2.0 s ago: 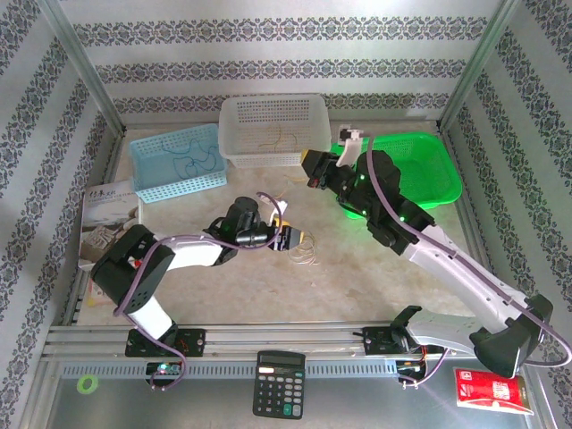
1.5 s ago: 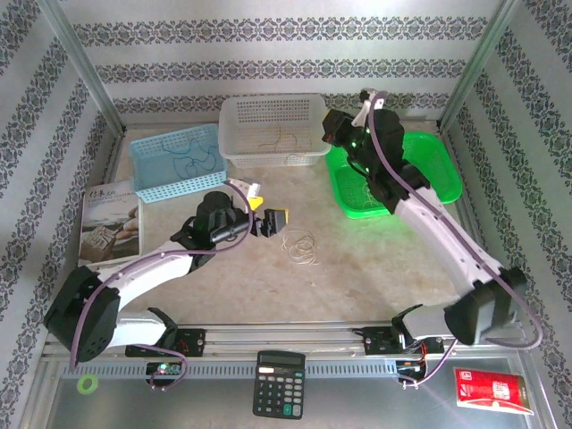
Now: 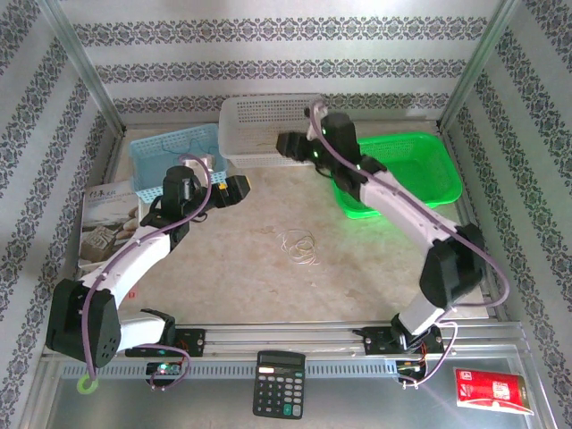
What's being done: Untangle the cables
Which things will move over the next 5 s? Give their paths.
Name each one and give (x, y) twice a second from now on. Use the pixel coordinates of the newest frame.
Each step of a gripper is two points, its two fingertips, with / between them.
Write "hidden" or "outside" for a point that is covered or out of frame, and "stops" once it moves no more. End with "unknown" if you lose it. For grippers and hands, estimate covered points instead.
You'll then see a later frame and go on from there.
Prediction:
yellow cable: (302, 245) (302, 245) (302, 245) (303, 243) (303, 242) (304, 240) (301, 234) (303, 235) (314, 193) (303, 203) (292, 213)
white cable: (300, 248) (300, 248) (300, 248) (300, 248) (300, 247) (300, 247) (298, 246) (298, 248) (311, 208) (299, 224) (286, 241)
white cable: (301, 249) (301, 249) (301, 249) (301, 249) (301, 249) (301, 248) (299, 247) (299, 248) (311, 209) (298, 226) (286, 243)
robot's left gripper: (226, 186)/(248, 181) (232, 207)/(253, 200) (231, 209)/(251, 201) (232, 211)/(252, 202) (232, 211)/(253, 202) (237, 210)/(257, 203) (269, 225)/(289, 232) (296, 231)/(306, 237) (297, 240)/(300, 242) (286, 230)/(299, 239) (280, 220)/(296, 234)
robot's right gripper: (279, 137)/(291, 138) (295, 215)/(309, 213) (292, 228)/(305, 224) (315, 235)/(324, 233) (313, 239)/(317, 239) (314, 220)/(314, 220) (307, 211)/(307, 211) (300, 211)/(301, 211) (324, 165)/(324, 165) (321, 171)/(321, 171) (289, 196)/(289, 196)

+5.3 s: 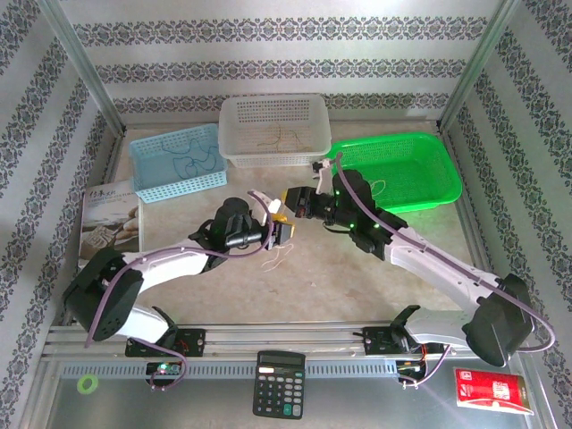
yellow cable: (286, 219) (291, 192) (297, 163) (295, 148) (286, 142) (281, 138) stops
robot's left gripper: (286, 220)/(294, 226) (281, 239)/(282, 239) (275, 232)/(287, 239) (253, 210)/(277, 219) (223, 204)/(250, 203) (223, 197)/(250, 196) (222, 204)/(248, 199) (223, 206)/(248, 201) stops
robot's right gripper: (282, 195)/(282, 195) (310, 145)/(310, 146) (320, 143)/(320, 143) (319, 122)/(319, 122) (301, 93)/(301, 94) (285, 104)/(293, 112) (278, 163)/(288, 166) (273, 227)/(286, 228) (269, 232)/(282, 233) (274, 238)/(283, 239) (275, 239)/(282, 239)

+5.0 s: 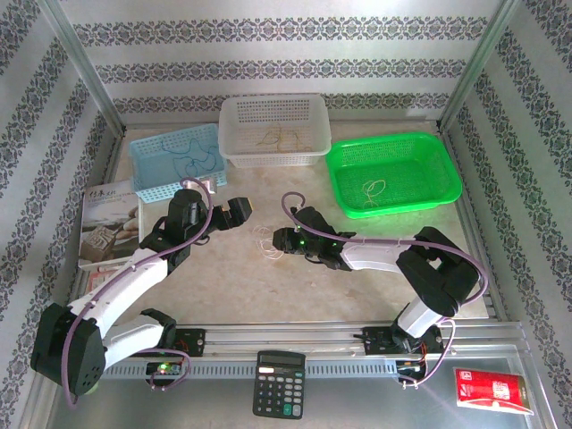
white cable: (273, 242) (273, 242) (277, 223) (274, 212) (270, 194) (287, 167) (320, 150) (379, 122) (425, 93) (391, 126) (402, 146)
white cable: (273, 243) (273, 243) (279, 232) (275, 229) (273, 222) (272, 218) (270, 221) (268, 223) (264, 224) (267, 227) (274, 229)
robot's left gripper: (224, 208)/(249, 203) (224, 208)/(249, 204) (232, 215)/(255, 217) (249, 206)/(271, 213) (260, 207)/(275, 210) (266, 213)/(269, 213) (264, 218)/(265, 218) (260, 221)/(260, 221) (258, 223)/(258, 223) (258, 215)/(262, 215) (252, 210)/(271, 209)
robot's right gripper: (275, 239)/(282, 239) (278, 238)/(278, 238) (287, 197)/(287, 197) (287, 188)/(287, 188) (283, 159)/(283, 159) (312, 114)/(313, 114) (396, 87)/(396, 87) (443, 76)/(443, 76) (469, 47)/(469, 47) (437, 70)/(438, 71) (418, 96)/(418, 96)

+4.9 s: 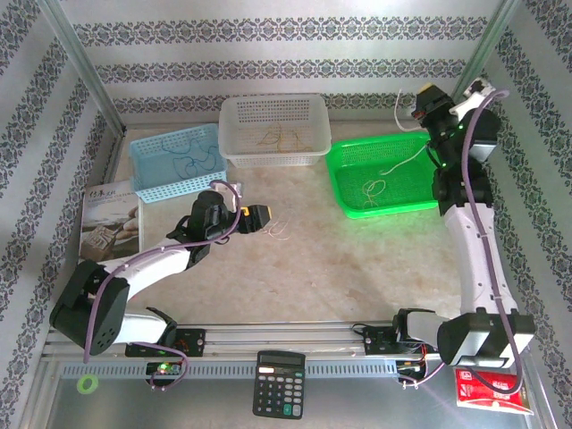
white cable: (408, 139) (375, 171) (366, 186) stops
white cable: (274, 229) (274, 229) (274, 229) (274, 229) (274, 228) (273, 227) (282, 204) (282, 208) (287, 199) (285, 197) (281, 200)
robot's left gripper: (253, 211)/(270, 211) (249, 207)/(271, 207) (247, 207)/(269, 207) (234, 212)/(259, 209) (221, 208)/(245, 201) (221, 212)/(244, 205) (231, 214)/(252, 206) (247, 203)/(260, 199) (249, 201)/(260, 198) (261, 198)/(270, 195) (269, 197)/(275, 195)
robot's right gripper: (426, 86)/(426, 86) (385, 138)/(386, 138) (388, 134)/(401, 143) (313, 169)/(327, 173) (273, 218)/(287, 222) (275, 214)/(275, 214) (282, 191)/(283, 191) (286, 189)/(287, 189) (288, 188)/(289, 188) (287, 190)/(287, 190) (278, 197)/(278, 197)

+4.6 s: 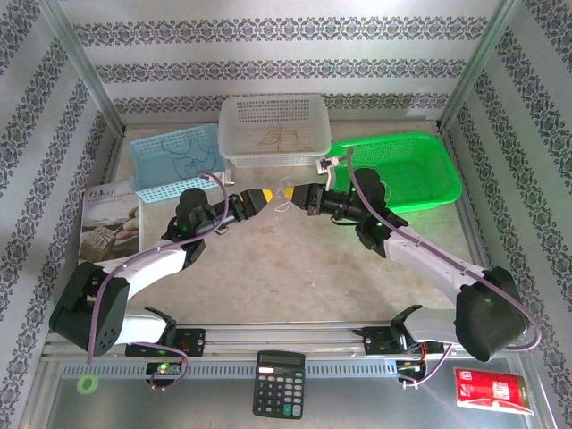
white cable: (284, 197) (281, 200) (277, 204) (275, 207) (280, 205) (285, 207) (275, 202) (281, 200) (278, 186) (293, 143) (325, 149)
robot's left gripper: (263, 197)/(271, 194) (270, 196)/(274, 195) (270, 198)/(275, 196) (273, 198)/(273, 198) (264, 172)/(264, 172) (264, 172)/(264, 172) (268, 163)/(268, 163) (279, 160)/(279, 160) (283, 149)/(283, 149) (269, 91)/(269, 91) (279, 107)/(279, 107)
robot's right gripper: (285, 192)/(285, 192) (277, 196)/(278, 196) (276, 196)/(276, 196) (283, 190)/(283, 190) (300, 199)/(300, 199) (300, 196)/(305, 200) (301, 199)/(309, 202) (287, 182)/(301, 175) (276, 166)/(283, 163) (288, 171)/(289, 171) (326, 161)/(326, 161)

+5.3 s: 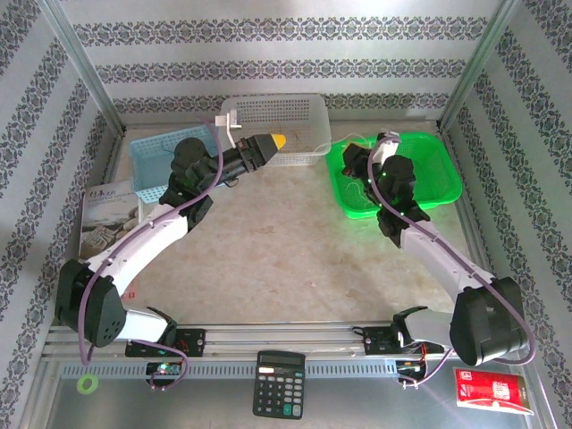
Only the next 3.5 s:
white cable: (366, 184) (366, 184) (366, 184) (366, 184) (366, 184) (366, 183) (366, 178) (366, 173)
white cable: (344, 152) (368, 170) (380, 177) (387, 187) (391, 189) (394, 189) (394, 185) (394, 178)
green plastic basket: (393, 174) (393, 174) (393, 174) (393, 174) (393, 174) (393, 174) (393, 169) (394, 163)
robot's left gripper: (283, 140)/(285, 139) (260, 170)/(276, 168) (242, 181)/(261, 179) (238, 183)/(257, 182) (174, 174)/(209, 173) (163, 217)/(195, 216) (168, 196)/(199, 197) (168, 197)/(198, 197)
robot's right gripper: (348, 144)/(349, 144) (388, 138)/(389, 138) (403, 140)/(406, 141) (395, 157)/(415, 169) (377, 179)/(409, 188) (386, 210)/(419, 216) (372, 204)/(403, 205) (376, 195)/(407, 198)

